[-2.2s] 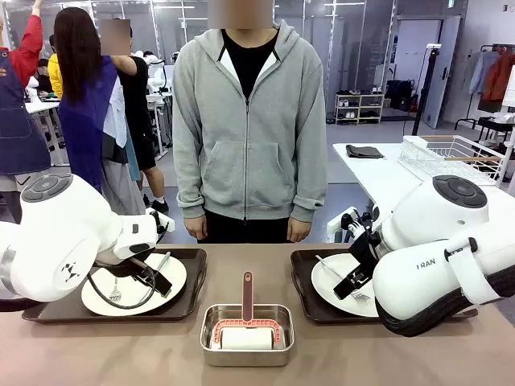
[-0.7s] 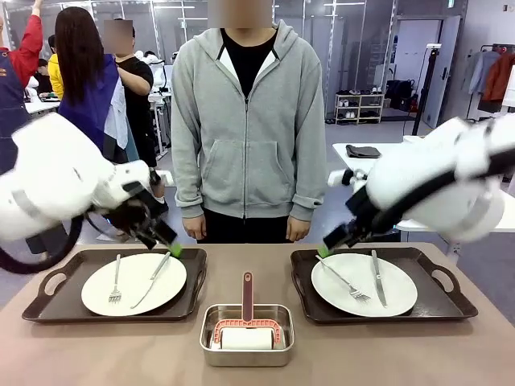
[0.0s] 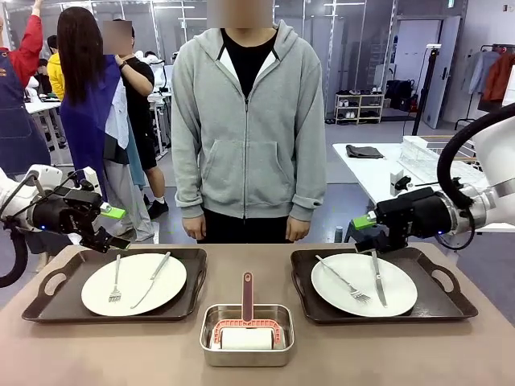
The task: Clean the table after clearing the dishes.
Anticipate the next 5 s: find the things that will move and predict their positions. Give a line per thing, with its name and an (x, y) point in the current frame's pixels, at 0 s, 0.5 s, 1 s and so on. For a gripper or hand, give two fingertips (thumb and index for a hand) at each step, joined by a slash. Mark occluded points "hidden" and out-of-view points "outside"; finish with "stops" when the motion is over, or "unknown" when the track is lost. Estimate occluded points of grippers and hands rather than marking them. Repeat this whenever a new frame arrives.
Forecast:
dark brown tray: (382, 285) (382, 285) (382, 285) (382, 285) (382, 285) (382, 285) (382, 285) (382, 285) (370, 272) (354, 238) (356, 204)
white plate: (364, 285) (364, 285) (364, 285) (364, 285) (364, 285) (364, 285) (364, 285) (364, 285) (356, 271) (348, 237) (355, 203)
silver fork: (344, 280) (344, 280) (344, 280) (344, 280) (344, 280) (344, 280) (344, 280) (344, 280) (337, 268) (334, 236) (347, 204)
silver table knife: (379, 278) (379, 278) (379, 278) (379, 278) (379, 278) (379, 278) (379, 278) (379, 278) (370, 264) (355, 231) (355, 200)
hand on the left: (205, 235)/(200, 239) (206, 235)/(200, 239) (206, 235)/(201, 239) (207, 235)/(202, 239) (210, 235)/(204, 240) (223, 238)/(218, 244) (254, 242)/(250, 250) (287, 260)/(286, 275) (293, 254)/(292, 274) (306, 225)/(307, 249) (340, 196)/(342, 218)
hand on the right: (286, 237)/(291, 241) (286, 237)/(291, 241) (286, 237)/(291, 241) (286, 237)/(291, 241) (289, 236)/(293, 240) (309, 231)/(314, 235) (381, 231)/(389, 239) (446, 252)/(455, 260) (424, 248)/(430, 256) (383, 208)/(384, 219) (355, 177)/(358, 185)
robot's left gripper: (123, 216)/(129, 243) (128, 210)/(133, 236) (29, 212)/(49, 244) outside outside stops
robot's right gripper: (357, 246)/(355, 222) (359, 248)/(356, 224) (431, 251)/(442, 221) (491, 247)/(507, 216) (494, 245)/(509, 214) stops

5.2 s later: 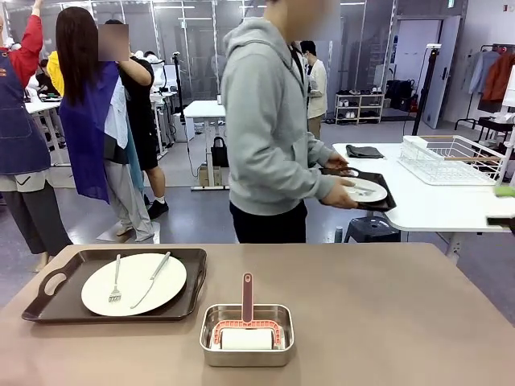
dark brown tray: (357, 190) (369, 182) (381, 175) (386, 172) (386, 171) (386, 171) (386, 171) hidden hidden hidden hidden
white plate: (358, 190) (369, 182) (380, 174) (384, 171) (384, 171) (384, 170) (384, 170) hidden hidden hidden hidden
silver fork: (352, 191) (364, 182) (375, 173) (379, 169) (379, 168) (379, 168) (379, 168) hidden hidden hidden hidden
silver table knife: (355, 187) hidden hidden hidden (380, 165) (372, 160) hidden hidden hidden (418, 111) (418, 134)
dark gray cloth: (364, 151) hidden hidden hidden hidden hidden hidden hidden hidden (348, 130) (351, 133)
hand on the left: (354, 184)/(356, 205) (372, 179)/(371, 194) (390, 173)/(385, 184) (393, 171)/(387, 178) (386, 170)/(381, 176) (386, 154)/(378, 160) outside outside outside (404, 116)/(404, 122) (422, 129)/(420, 136)
robot's right gripper: (487, 224)/(495, 195) (378, 194)/(368, 179) (315, 245)/(301, 247) (311, 250)/(298, 254) (304, 240)/(295, 250) (262, 236)/(264, 252) (247, 248)/(251, 261) (245, 272)/(247, 279) (242, 288)/(242, 292) (246, 291)/(247, 293) (250, 296)/(252, 295)

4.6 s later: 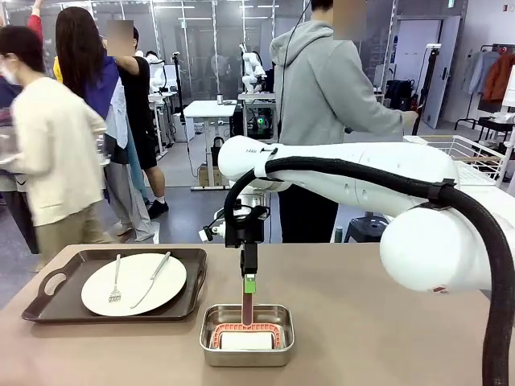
silver fork: hidden hidden hidden hidden (382, 131) hidden hidden hidden (423, 144) stops
silver table knife: (418, 111) (418, 140) (419, 143) (419, 143) (419, 143) hidden hidden hidden (419, 143) stops
pink lint roller: (247, 320) (247, 320) (247, 320) (248, 319) (258, 311) (283, 296) (308, 280) (318, 293) (327, 306) (334, 295) (329, 286)
dark gray cloth: (348, 130) (352, 134) hidden hidden (373, 141) hidden hidden hidden hidden hidden hidden
hand on the left: (417, 113)/(418, 119) (423, 133)/(420, 141) outside outside outside outside outside outside (422, 144)/(424, 150) (412, 160)/(411, 167) outside
robot's right gripper: (248, 292)/(249, 293) (250, 297)/(251, 296) (249, 302)/(250, 302) (250, 298)/(250, 297) (252, 291)/(252, 290) (279, 244)/(276, 243) (328, 255)/(323, 250) (350, 303)/(346, 298) (351, 305)/(346, 299) (370, 290)/(366, 284) (349, 269)/(346, 262)

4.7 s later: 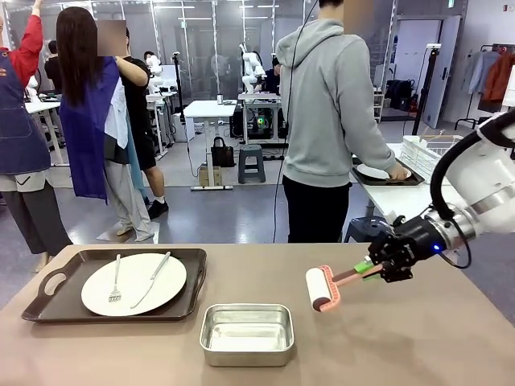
white plate: (384, 170) (379, 158) (376, 148) (381, 147) (392, 146) (420, 141) (449, 135) (470, 133) (466, 142) (470, 143) (472, 142)
pink lint roller: (336, 285) (325, 287) (321, 289) (344, 290) (380, 289) (407, 274) (433, 258) (453, 247) (448, 252) (448, 250) (421, 236)
dark gray cloth: hidden hidden (386, 138) (389, 133) (382, 137) (375, 139) (368, 141) (360, 143) (356, 143) (361, 142) (367, 145)
hand on the left: (405, 170)/(402, 179) outside outside outside (387, 142)/(386, 150) (419, 132)/(417, 140) (451, 122)/(448, 130) (476, 115)/(472, 124) (477, 123)/(472, 131) (443, 147)/(438, 156) (371, 186)/(362, 194)
robot's right gripper: (364, 280)/(360, 273) (344, 270)/(340, 264) (340, 284)/(335, 278) (366, 285)/(361, 279) (404, 280)/(398, 275) (430, 271)/(423, 267) (446, 253)/(438, 250) (473, 226)/(464, 225) (467, 234)/(458, 232) (467, 232)/(458, 230) (459, 224)/(450, 222)

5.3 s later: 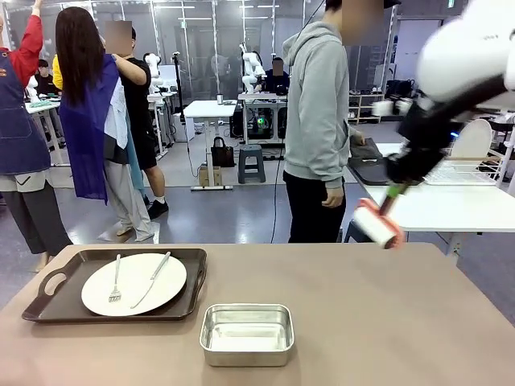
pink lint roller: (381, 216) (284, 240) (257, 269) (250, 281) (242, 293) (251, 309) stops
hand on the left: (341, 200)/(326, 205) (350, 197)/(336, 202) (349, 200)/(336, 204) (328, 203)/(317, 208) (306, 207)/(299, 212) (224, 222)/(219, 227) (204, 219)/(199, 224) (213, 225)/(208, 230) (219, 234)/(214, 239) (205, 238)/(200, 243) (189, 239)/(183, 244)
hand on the right: (362, 138)/(364, 145) (353, 141)/(352, 146) outside outside (325, 186)/(329, 188) (305, 208)/(308, 211) (296, 222)/(297, 227) (301, 232)/(304, 237) (308, 238)/(313, 243) (291, 239)/(295, 244) (279, 240)/(284, 244)
robot's right gripper: (401, 193)/(393, 195) (298, 210)/(293, 215) (262, 240)/(259, 246) (262, 241)/(259, 247) (246, 263)/(244, 269) (253, 285)/(253, 291) (254, 275)/(254, 287) (256, 266)/(256, 286) (258, 262)/(257, 284) stops

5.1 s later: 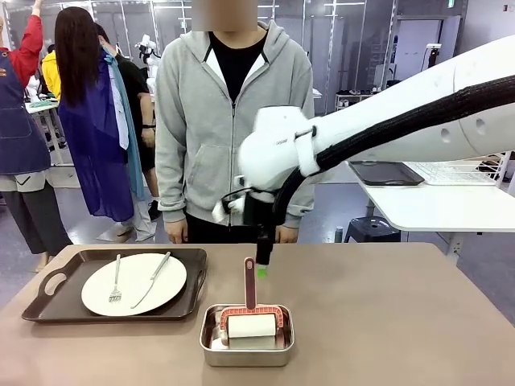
dark brown tray: (119, 285) (119, 285) (119, 285) (119, 285) (119, 285) (119, 285) (119, 285) (119, 285) (119, 285) (181, 257) (257, 222)
white plate: (134, 285) (134, 285) (134, 285) (134, 285) (134, 285) (134, 285) (134, 285) (134, 285) (134, 285) (192, 255) (266, 219)
silver fork: (116, 280) (116, 280) (116, 280) (116, 280) (116, 280) (116, 280) (116, 280) (116, 280) (116, 280) (174, 253) (246, 220)
silver table knife: (152, 280) (152, 280) (152, 280) (152, 280) (152, 280) (152, 280) (152, 280) (152, 280) (152, 280) (206, 252) (273, 217)
hand on the left: (186, 239)/(180, 244) (192, 240)/(187, 245) (198, 240)/(192, 245) (198, 240)/(193, 244) (196, 240)/(191, 244) (195, 240)/(190, 244) (183, 238)/(177, 244) (138, 231)/(128, 239) (86, 254)/(71, 261) (132, 242)/(120, 249) (204, 219)/(197, 228)
hand on the right: (277, 240)/(282, 244) (281, 240)/(286, 244) (285, 240)/(290, 244) (286, 240)/(291, 244) (286, 240)/(291, 244) (286, 240)/(290, 245) (275, 239)/(279, 244) (241, 231)/(242, 237) (206, 253)/(213, 261) (240, 234)/(249, 241) (292, 203)/(300, 207)
robot's right gripper: (266, 257)/(261, 277) (335, 257)/(322, 253) (339, 240)/(339, 217) (339, 244)/(337, 223) (397, 245)/(404, 219) (497, 248)/(513, 222) (508, 250)/outside stops

